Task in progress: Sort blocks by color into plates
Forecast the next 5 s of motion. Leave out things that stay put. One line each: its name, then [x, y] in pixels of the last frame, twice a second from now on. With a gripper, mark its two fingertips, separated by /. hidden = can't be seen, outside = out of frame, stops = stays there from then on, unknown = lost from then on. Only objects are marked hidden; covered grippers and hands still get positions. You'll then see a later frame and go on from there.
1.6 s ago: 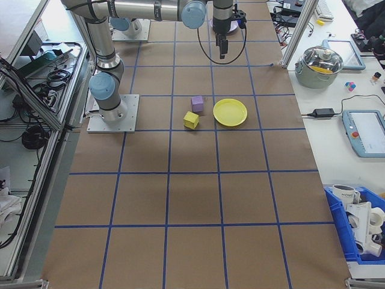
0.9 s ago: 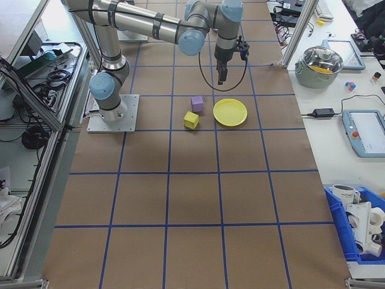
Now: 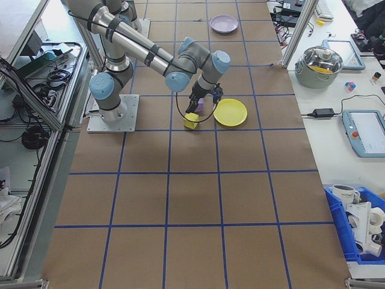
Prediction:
yellow block: [191, 120] [191, 120] [191, 120] [195, 119] [199, 118] [213, 111] [228, 103] [229, 107] [230, 111] stops
left gripper: [187, 114]/[191, 109] [189, 119]/[192, 114] [190, 124]/[193, 118] [194, 123]/[197, 117] [197, 122]/[201, 116] [212, 115]/[215, 109] [228, 107]/[229, 101] [226, 104]/[224, 95] [223, 101]/[220, 89] [219, 100]/[214, 87] [211, 103]/[205, 90]

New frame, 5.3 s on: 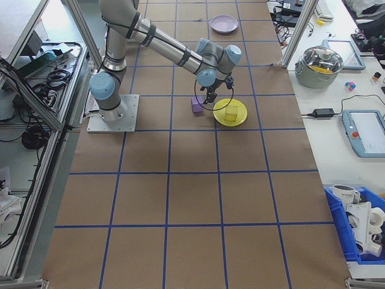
purple block: [197, 104] [197, 104] [197, 104] [199, 93] [199, 76] [198, 58] [198, 46] stops
left gripper: [206, 104]/[200, 91] [202, 105]/[198, 95] [198, 106]/[196, 100] [200, 97]/[198, 91] [199, 79]/[198, 74] [198, 61]/[198, 56] [199, 50]/[200, 45] [204, 52]/[205, 48] [210, 55]/[211, 51] [214, 59]/[215, 56] [216, 63]/[217, 59]

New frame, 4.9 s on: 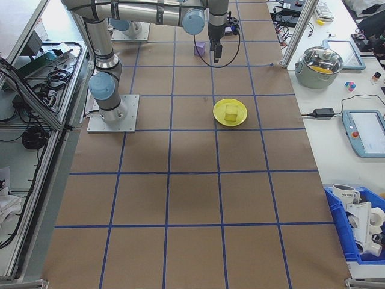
left gripper: [216, 63]/[217, 60] [214, 60]/[215, 56] [212, 57]/[213, 53] stops
right gripper: outside outside [217, 19]/[217, 14] [212, 27]/[212, 21] [207, 37]/[207, 30] [204, 42]/[204, 36] [201, 48]/[202, 42] [201, 48]/[201, 42] [204, 41]/[204, 35] [207, 33]/[207, 28] [215, 24]/[215, 19]

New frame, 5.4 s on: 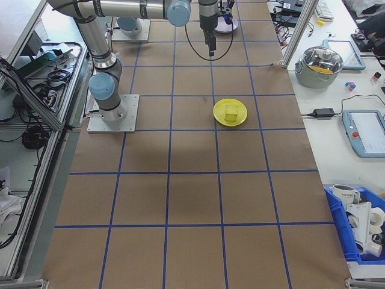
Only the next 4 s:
purple block: [226, 14] [230, 15] [231, 20] stops
right gripper: [227, 16]/[227, 11] [231, 17]/[231, 12] [233, 21]/[232, 16] [231, 21]/[230, 16] [229, 17]/[228, 12] [227, 13]/[225, 8] [221, 16]/[221, 11] [216, 21]/[216, 16] [211, 25]/[211, 20]

